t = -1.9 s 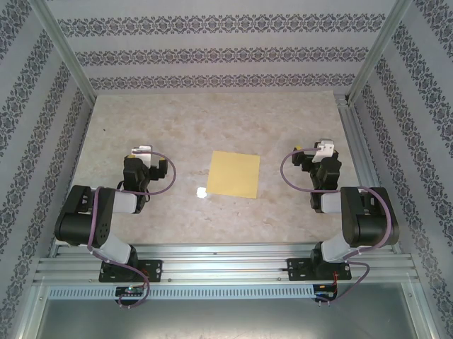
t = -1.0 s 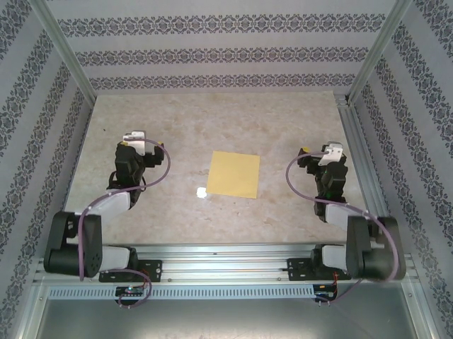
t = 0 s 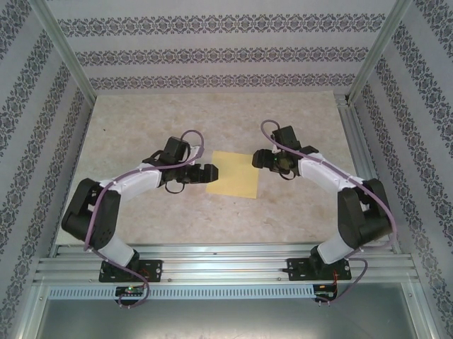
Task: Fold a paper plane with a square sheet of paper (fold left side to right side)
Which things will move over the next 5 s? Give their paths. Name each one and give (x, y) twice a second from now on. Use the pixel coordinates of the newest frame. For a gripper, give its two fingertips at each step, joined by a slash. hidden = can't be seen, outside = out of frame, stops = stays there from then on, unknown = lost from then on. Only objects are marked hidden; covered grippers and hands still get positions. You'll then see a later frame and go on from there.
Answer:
yellow square paper sheet: (234, 174) (234, 174) (234, 174) (235, 174) (235, 174) (236, 173) (237, 169) (239, 165) (251, 150) (235, 142) (227, 142)
robot's left gripper: (201, 178)/(217, 176) (211, 186)/(227, 184) (211, 186)/(227, 184) (213, 186)/(229, 184) (215, 185)/(230, 182) (215, 185)/(230, 182) (215, 185)/(230, 182) (214, 184)/(229, 181) (187, 162)/(201, 154) (198, 147)/(200, 135) (210, 151)/(210, 137)
robot's right gripper: (256, 162)/(272, 166) (245, 158)/(261, 160) (242, 159)/(259, 161) (239, 161)/(256, 163) (232, 165)/(248, 168) (234, 163)/(251, 170) (238, 168)/(252, 174) (251, 167)/(251, 167) (255, 151)/(255, 151) (245, 134)/(245, 134) (237, 131)/(237, 131)

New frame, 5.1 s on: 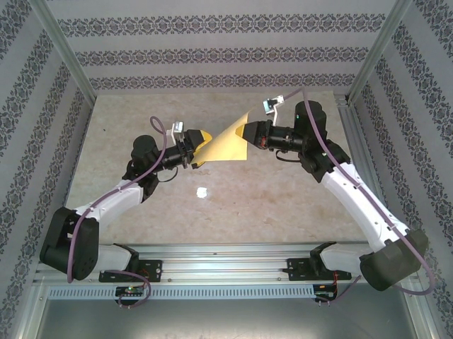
yellow square paper sheet: (226, 142) (224, 154) (225, 174) (228, 162) (229, 159) (220, 195) (212, 176) (216, 188) stops
robot's left gripper: (211, 152)/(211, 138) (211, 148)/(211, 143) (211, 165)/(212, 165) (212, 171)/(212, 170) (222, 145)/(222, 145) (206, 191)/(206, 191) (203, 165)/(203, 165) (205, 176)/(206, 176) stops
robot's right gripper: (236, 133)/(236, 133) (242, 150)/(242, 150) (245, 168)/(245, 168) (246, 173)/(251, 178) (264, 164)/(272, 172) (266, 174)/(274, 180) (252, 170)/(258, 176) (243, 155)/(245, 163) (226, 145)/(228, 154) (220, 152)/(222, 160) (219, 156)/(220, 158)

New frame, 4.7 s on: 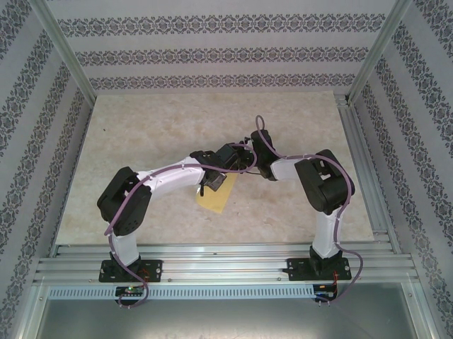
robot's left gripper: (208, 177)/(209, 177) (208, 176)/(210, 178) (195, 164)/(214, 172) (187, 185)/(207, 187) (190, 189)/(210, 191) (192, 193)/(211, 196) (192, 194)/(211, 197) (192, 194)/(212, 198) stops
robot's right gripper: (218, 153)/(221, 160) (220, 159)/(220, 159) (223, 163)/(223, 163) (226, 166)/(226, 166) (227, 163)/(227, 163) (227, 165)/(227, 165) (228, 166)/(228, 166) (228, 167)/(228, 167) (229, 168)/(229, 168) stops

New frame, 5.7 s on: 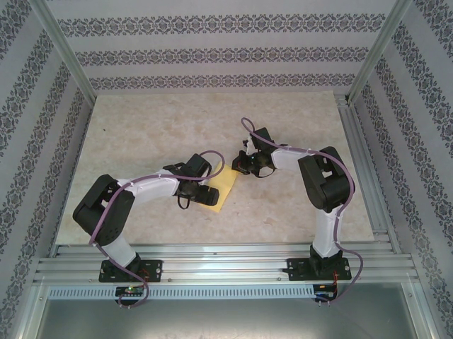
robot's right gripper: (232, 169)/(232, 169) (232, 170)/(232, 170) (231, 170)/(231, 170) (231, 170)/(232, 170) (230, 166)/(235, 168) (241, 160)/(244, 161) (227, 174)/(228, 174) (227, 176)/(227, 176) (229, 178)/(229, 179) stops

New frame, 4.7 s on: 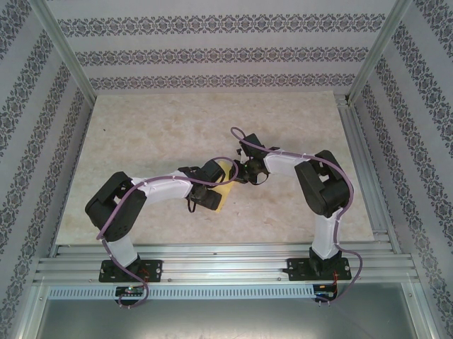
robot's left gripper: (196, 197)/(213, 204) (197, 198)/(215, 206) (196, 188)/(215, 192) (199, 186)/(218, 188) (198, 186)/(213, 189) (197, 187)/(212, 189) (197, 187)/(212, 190) (197, 187)/(212, 190) (196, 187)/(213, 190) (193, 180)/(211, 182) (190, 180)/(210, 184)
robot's right gripper: (230, 180)/(231, 180) (231, 180)/(231, 181) (230, 180)/(231, 181) (230, 181)/(231, 181) (229, 180)/(230, 180) (229, 177)/(232, 177) (226, 179)/(226, 179) (224, 186)/(224, 186) stops

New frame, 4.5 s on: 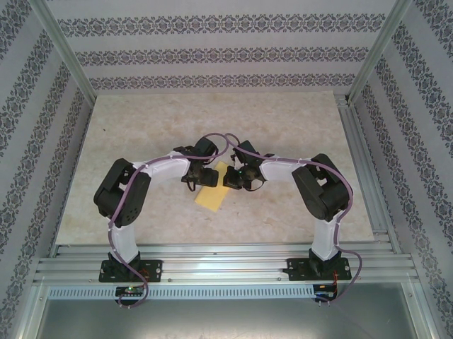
robot's left gripper: (193, 180)/(211, 182) (190, 180)/(210, 184) (184, 179)/(206, 184) (178, 180)/(201, 185) (163, 183)/(187, 186) (195, 184)/(203, 183) (205, 184)/(208, 183) (205, 189)/(207, 189) stops
robot's right gripper: (225, 186)/(225, 186) (225, 186)/(225, 186) (224, 186)/(224, 186) (224, 186)/(224, 186) (224, 186)/(224, 186) (224, 186)/(224, 186) (224, 186)/(224, 186) (224, 186)/(224, 186) (224, 186)/(224, 186) (217, 173)/(217, 173) (209, 175)/(209, 175)

